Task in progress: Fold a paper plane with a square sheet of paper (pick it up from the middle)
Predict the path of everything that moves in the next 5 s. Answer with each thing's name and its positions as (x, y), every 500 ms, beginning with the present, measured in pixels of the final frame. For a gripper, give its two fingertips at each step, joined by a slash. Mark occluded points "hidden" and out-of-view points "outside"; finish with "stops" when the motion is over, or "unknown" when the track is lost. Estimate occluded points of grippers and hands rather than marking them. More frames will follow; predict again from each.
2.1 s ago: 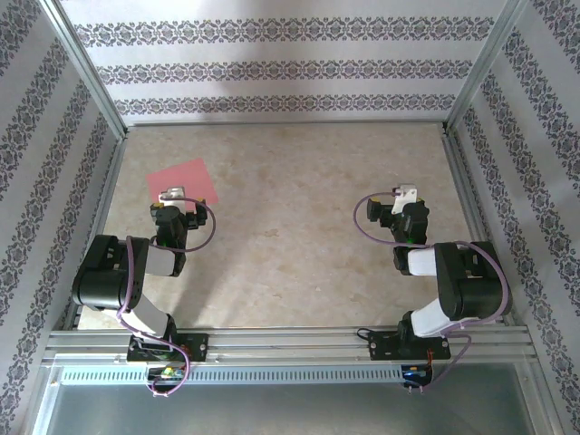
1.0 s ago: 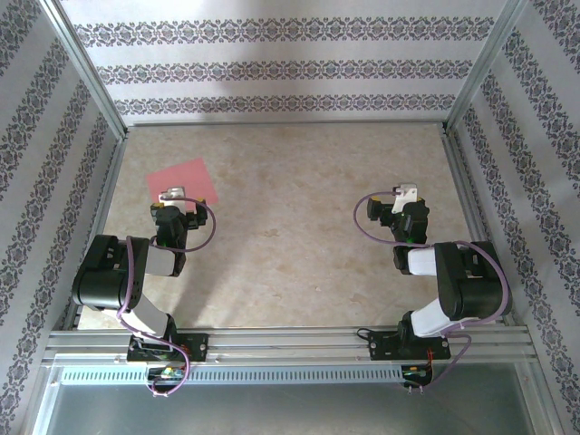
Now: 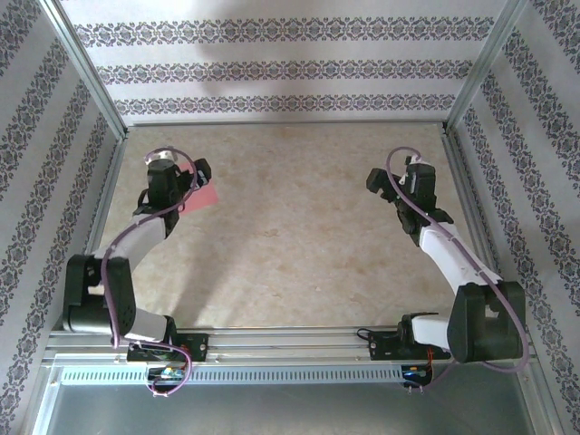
pink square sheet of paper: (181, 188) (181, 188) (209, 209) (236, 229) (258, 245) (258, 245) (258, 245) (266, 239) (273, 234) (281, 228) (285, 232)
robot's left gripper: (173, 175)/(201, 164) (184, 192)/(204, 175) (193, 195)/(211, 177) (247, 240)/(269, 223) (257, 230)/(285, 218) (243, 236)/(274, 233) (248, 240)/(278, 241) (247, 243)/(275, 243) (250, 243)/(271, 243) (275, 229)/(284, 227) (279, 231)/(287, 228)
robot's right gripper: (376, 174)/(404, 186) (363, 184)/(387, 199) (360, 183)/(383, 199) (355, 185)/(377, 202) (335, 199)/(358, 211) (296, 232)/(315, 240) (300, 230)/(319, 239) (301, 231)/(320, 240) (301, 230)/(320, 240) (314, 214)/(331, 225) (313, 215)/(328, 224)

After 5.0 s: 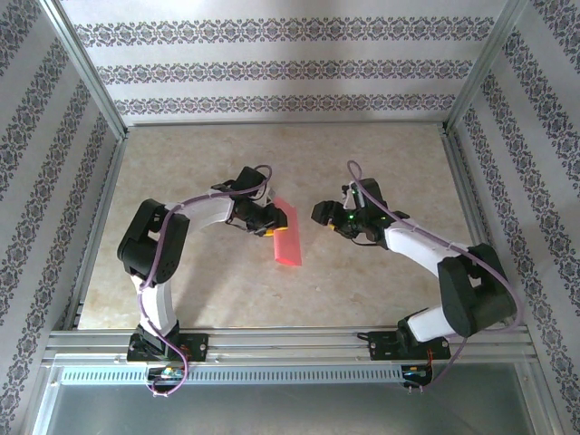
robot's left gripper: (279, 231)/(286, 228) (271, 235)/(278, 232) (270, 236)/(278, 233) (270, 238)/(279, 235) (269, 239)/(279, 236) (269, 240)/(279, 236) (269, 240)/(279, 236) (269, 239)/(279, 235) (254, 225)/(270, 222) (279, 228)/(286, 225) (275, 237)/(281, 235)
robot's right gripper: (313, 215)/(328, 224) (303, 226)/(318, 234) (305, 224)/(320, 231) (305, 223)/(320, 231) (303, 226)/(318, 233) (294, 230)/(299, 233) (287, 235)/(290, 236) (289, 239)/(291, 240) stops

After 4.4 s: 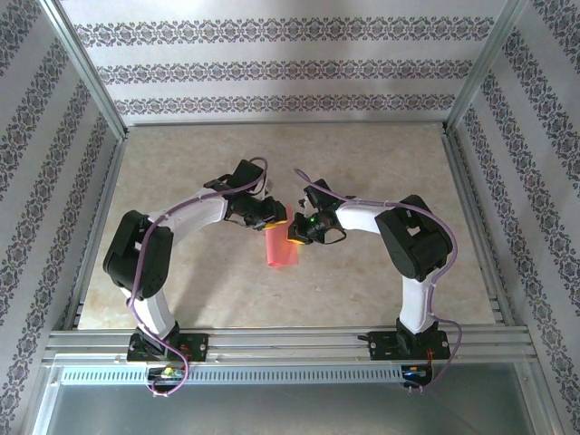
robot's left gripper: (277, 224)/(285, 221) (277, 234)/(283, 232) (268, 241)/(275, 239) (267, 240)/(273, 239) (269, 233)/(275, 231) (263, 248)/(268, 246) (268, 235)/(273, 233) (269, 250)/(274, 248) (269, 248)/(274, 246) (274, 260)/(278, 258) (264, 262)/(269, 260)

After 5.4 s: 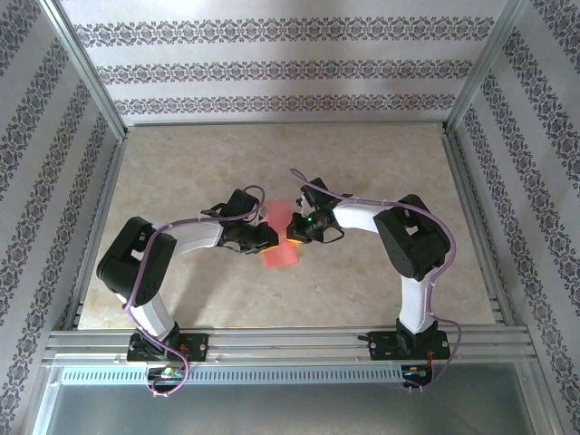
robot's left gripper: (274, 246)/(278, 244) (268, 254)/(272, 253) (266, 252)/(270, 251) (274, 235)/(278, 234) (273, 226)/(276, 224) (268, 228)/(271, 226) (268, 229)/(271, 227) (268, 229)/(272, 227) (268, 229)/(272, 227) (266, 228)/(270, 226) (266, 212)/(271, 210)
robot's right gripper: (290, 239)/(292, 240) (290, 239)/(292, 240) (290, 239)/(292, 240) (293, 238)/(295, 238) (293, 238)/(295, 238) (293, 238)/(295, 238) (295, 233)/(298, 234) (288, 222)/(291, 222) (285, 229)/(288, 229) stops

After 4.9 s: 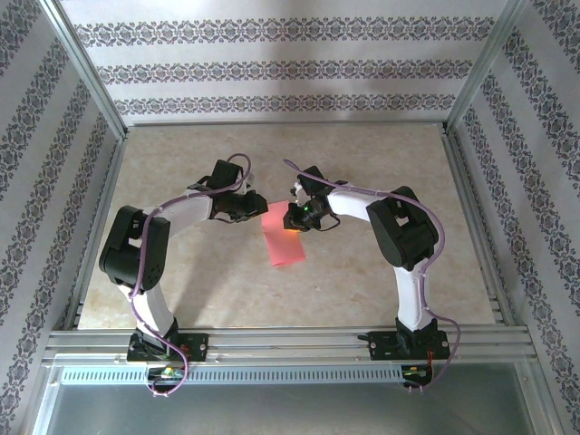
robot's left gripper: (263, 213)/(267, 211) (269, 220)/(273, 218) (255, 216)/(259, 214) (268, 213)/(272, 211) (257, 211)/(261, 209) (253, 208)/(257, 206) (270, 224)/(273, 223) (270, 225)/(272, 224) (270, 225)/(272, 224) (270, 226)/(272, 224) (271, 232)/(273, 230)
robot's right gripper: (287, 229)/(290, 230) (288, 229)/(290, 230) (288, 229)/(290, 230) (288, 230)/(290, 230) (288, 230)/(290, 230) (289, 229)/(292, 229) (290, 230)/(293, 230) (284, 232)/(286, 232) (272, 247)/(274, 248) (275, 251)/(277, 251) (275, 251)/(277, 251)

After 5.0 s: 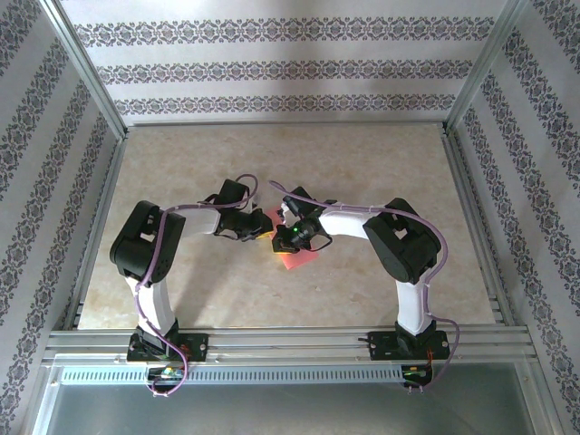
robot's left gripper: (270, 232)/(273, 230) (270, 231)/(272, 230) (270, 230)/(272, 229) (267, 224)/(270, 223) (259, 215)/(263, 213) (250, 208)/(255, 205) (267, 226)/(275, 220) (279, 227)/(285, 223) (284, 223)/(289, 221) (279, 224)/(286, 221) (277, 234)/(281, 232)
robot's right gripper: (275, 251)/(277, 251) (276, 253)/(278, 253) (283, 267)/(285, 267) (285, 269)/(287, 269) (285, 269)/(287, 269) (282, 264)/(286, 265) (301, 230)/(308, 232) (305, 253)/(311, 255) (299, 259)/(304, 261) (313, 242)/(322, 248) (312, 249)/(322, 255)

